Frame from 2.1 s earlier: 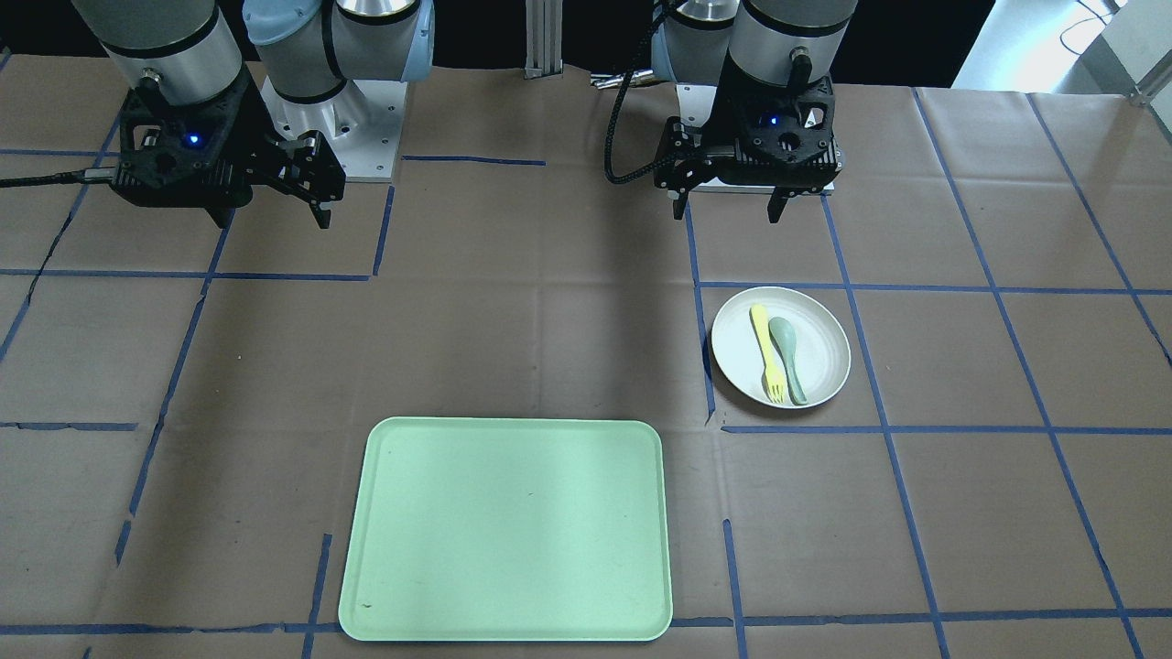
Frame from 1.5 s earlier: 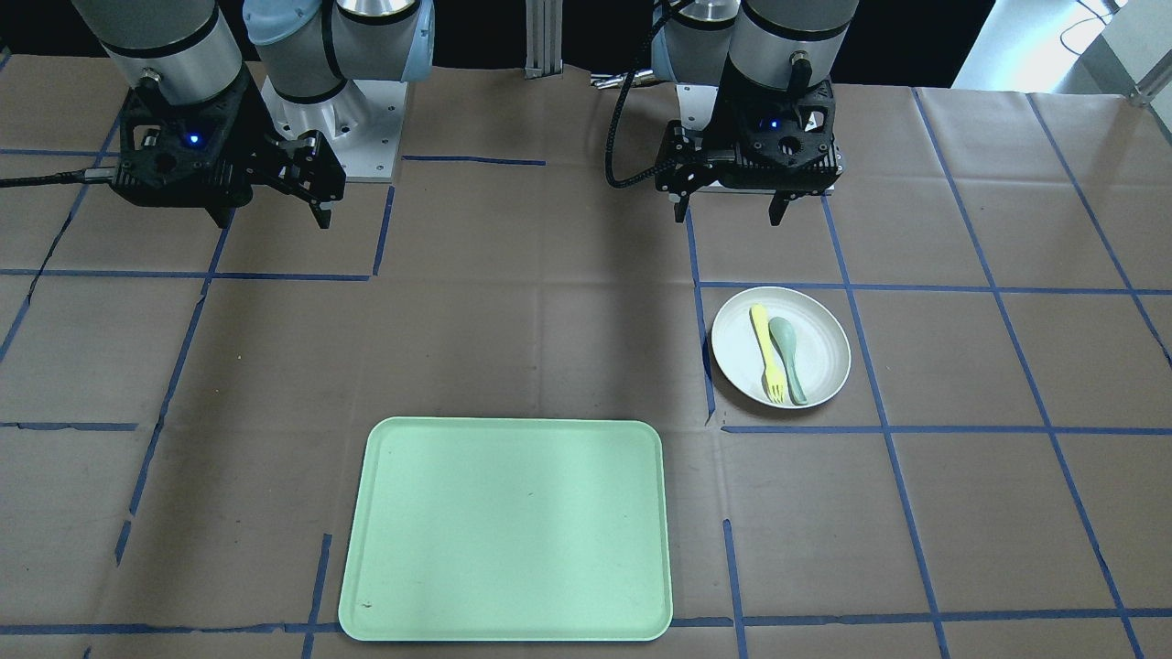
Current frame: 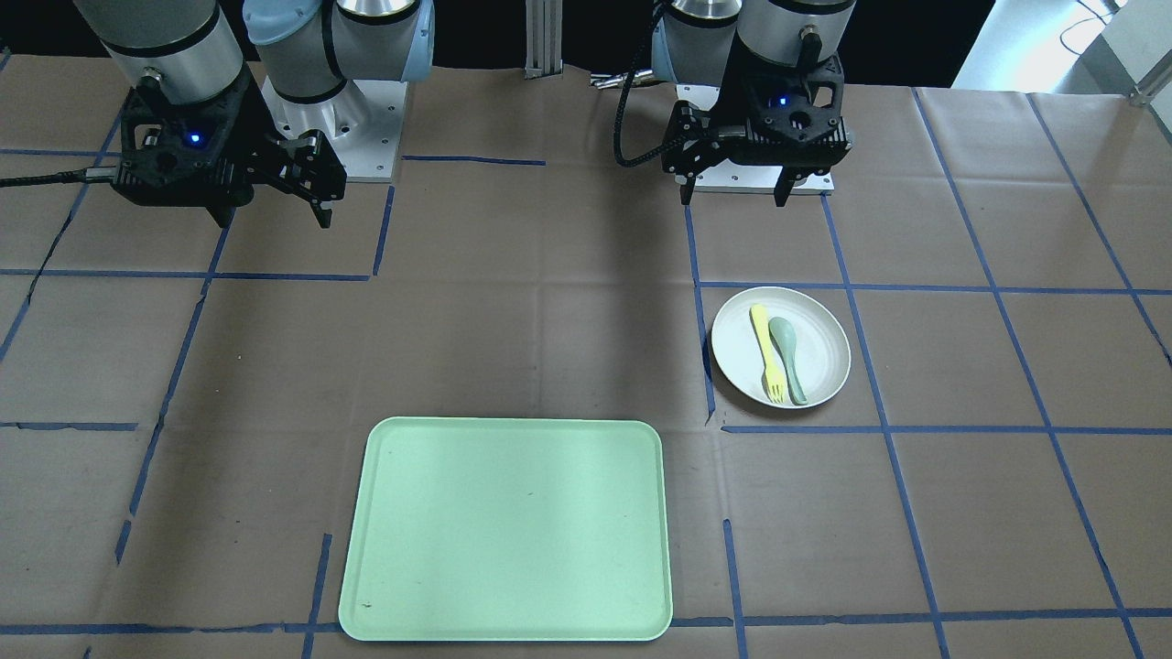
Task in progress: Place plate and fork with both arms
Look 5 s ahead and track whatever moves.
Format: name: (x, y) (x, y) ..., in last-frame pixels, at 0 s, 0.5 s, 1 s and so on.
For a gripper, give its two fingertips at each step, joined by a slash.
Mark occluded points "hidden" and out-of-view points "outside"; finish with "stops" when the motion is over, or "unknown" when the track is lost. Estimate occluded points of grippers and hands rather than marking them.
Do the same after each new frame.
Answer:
white round plate: (780, 346) (780, 346) (780, 346) (780, 346) (780, 346) (780, 346) (780, 346) (780, 346) (778, 347) (761, 365) (737, 392)
yellow plastic fork: (767, 353) (767, 353) (767, 353) (767, 353) (767, 353) (767, 353) (767, 353) (767, 353) (765, 353) (747, 372) (722, 401)
grey-green spoon: (787, 357) (787, 357) (787, 357) (787, 357) (787, 357) (787, 357) (787, 357) (787, 357) (785, 358) (768, 376) (743, 403)
robot's left gripper: (775, 203)/(690, 201) (812, 269)/(739, 263) (877, 297)/(812, 287) (881, 324)/(827, 314) (872, 343)/(828, 336) (861, 350)/(830, 346) (856, 351)/(829, 347) (849, 352)/(831, 350) (841, 353)/(830, 352) (837, 356)/(836, 355) (834, 381)/(832, 381)

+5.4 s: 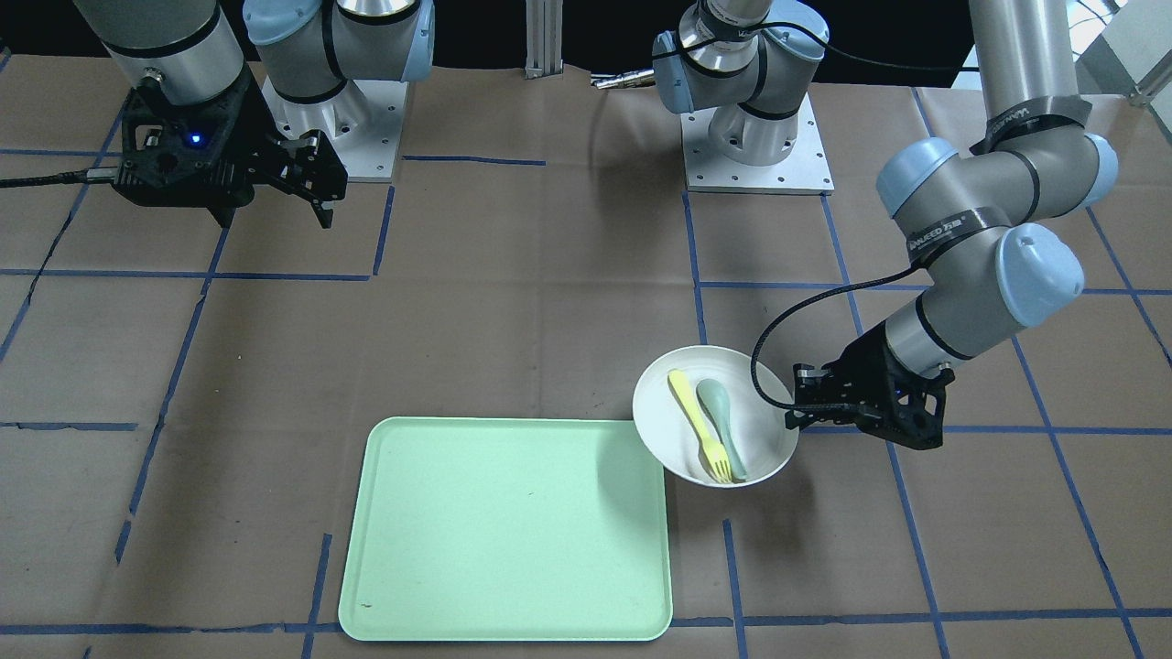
white round plate: (716, 416) (634, 459) (553, 503) (512, 524) stops
yellow plastic fork: (700, 427) (621, 468) (542, 510) (503, 529) stops
grey-green spoon: (721, 427) (643, 470) (564, 513) (525, 533) (527, 530) stops
robot's left gripper: (789, 424)/(787, 423) (674, 503)/(671, 502) (594, 542)/(591, 542) (591, 533)/(588, 532) (593, 528)/(590, 527) (595, 526)/(591, 525) (626, 514)/(575, 497) (700, 398)/(621, 374) (754, 233)/(666, 208) (765, 184)/(679, 162) (764, 203)/(682, 183)
robot's right gripper: (324, 220)/(232, 218) (324, 220)/(232, 218) (324, 220)/(232, 218) (324, 220)/(232, 218) (325, 220)/(232, 218) (324, 220)/(232, 219) (324, 220)/(232, 218) (325, 220)/(233, 219) (321, 225)/(228, 223) (337, 289)/(241, 290) (429, 403)/(333, 407)

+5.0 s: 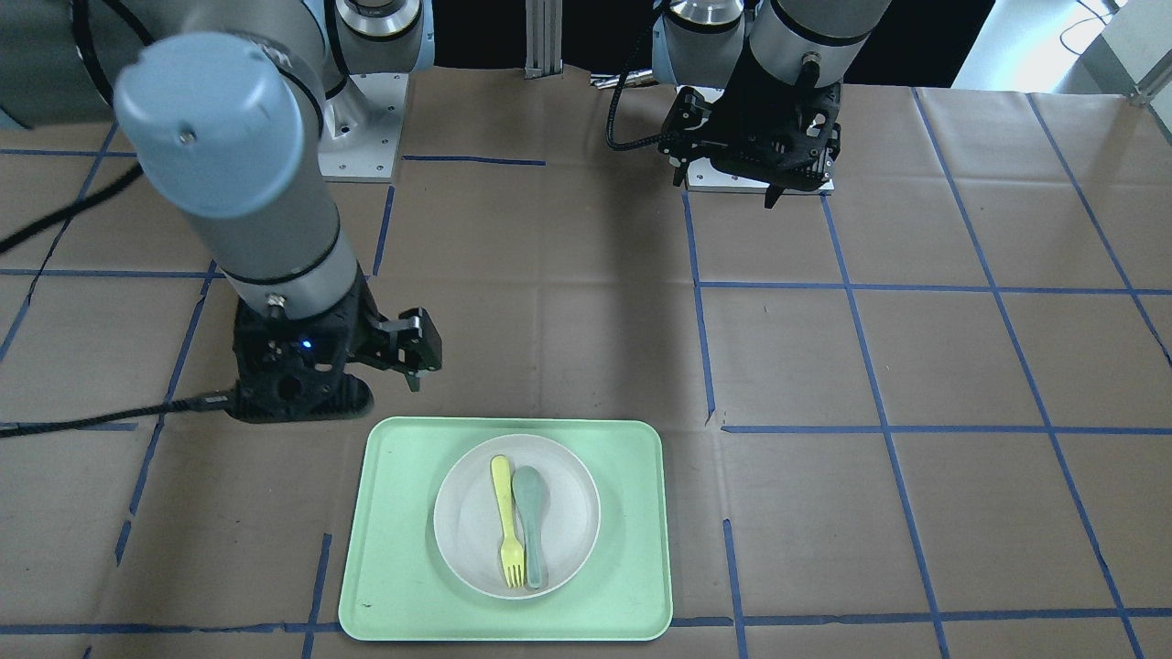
robot's left gripper: (764, 203)/(682, 183) (776, 208)/(696, 189) (817, 205)/(734, 193) (841, 198)/(756, 191) (841, 192)/(756, 189) (830, 192)/(747, 188) (827, 195)/(744, 190) stops
robot's right gripper: (433, 407)/(336, 411) (499, 486)/(411, 490) (508, 519)/(428, 519) (503, 517)/(463, 518) (507, 501)/(471, 502) (511, 498)/(475, 500) (513, 498)/(478, 500) (512, 500)/(479, 501) (509, 501)/(479, 503) (505, 505)/(481, 506) (500, 506)/(488, 507)

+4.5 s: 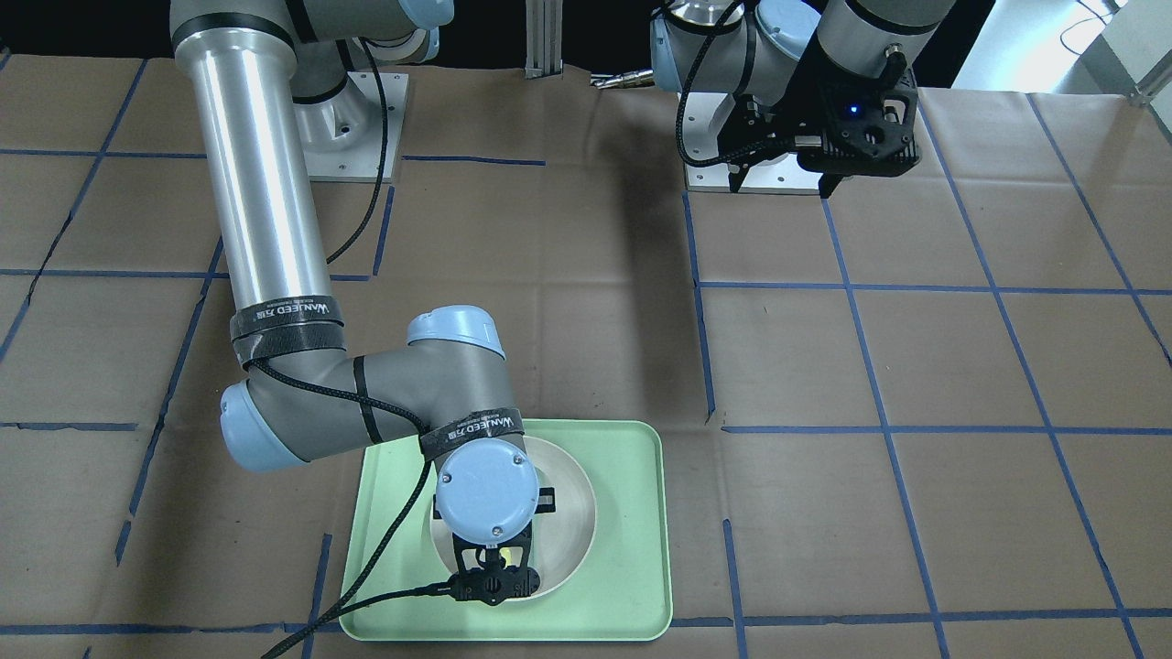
yellow plastic fork: (505, 524) (505, 524) (505, 524) (503, 522) (474, 520) (430, 518) (393, 517) (387, 524) (381, 530) stops
robot's right gripper: (506, 504)/(481, 505) (500, 506)/(488, 507) (499, 507)/(493, 507) (500, 507)/(493, 507) (490, 495)/(483, 495) (420, 494)/(412, 494) (393, 497)/(386, 497) (388, 508)/(381, 507) (395, 510)/(377, 510) (399, 497)/(329, 498) (326, 426)/(234, 432)

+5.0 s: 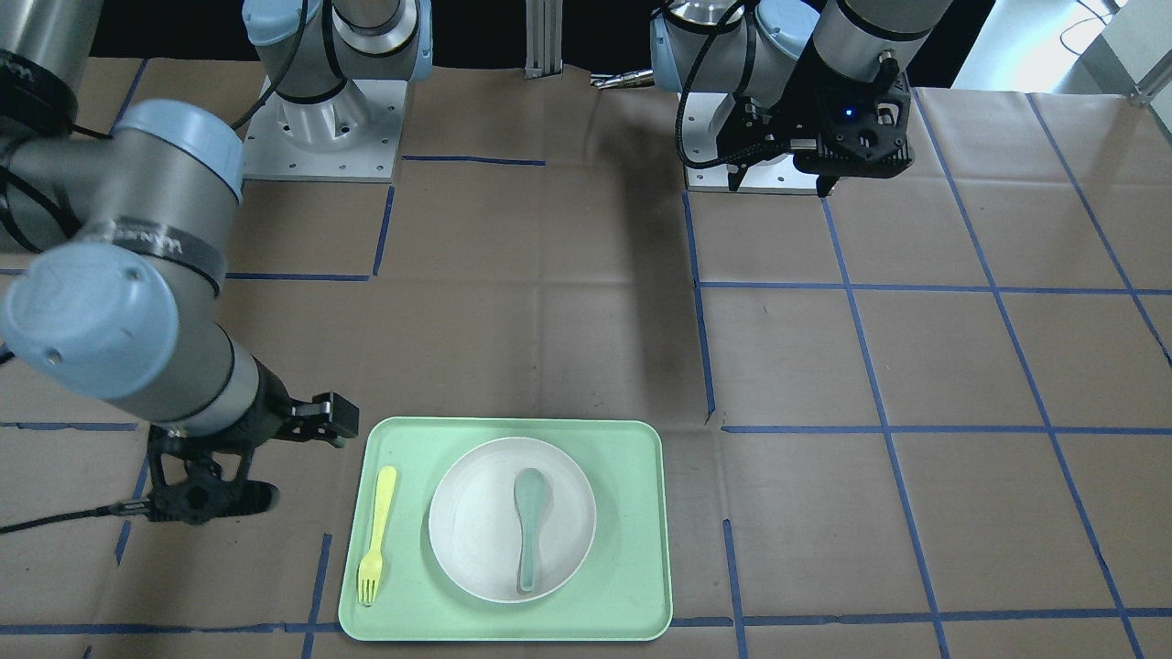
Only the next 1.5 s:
robot's right gripper: (323, 422)/(232, 428) (296, 295)/(201, 297) (301, 231)/(206, 231) (305, 224)/(212, 224)

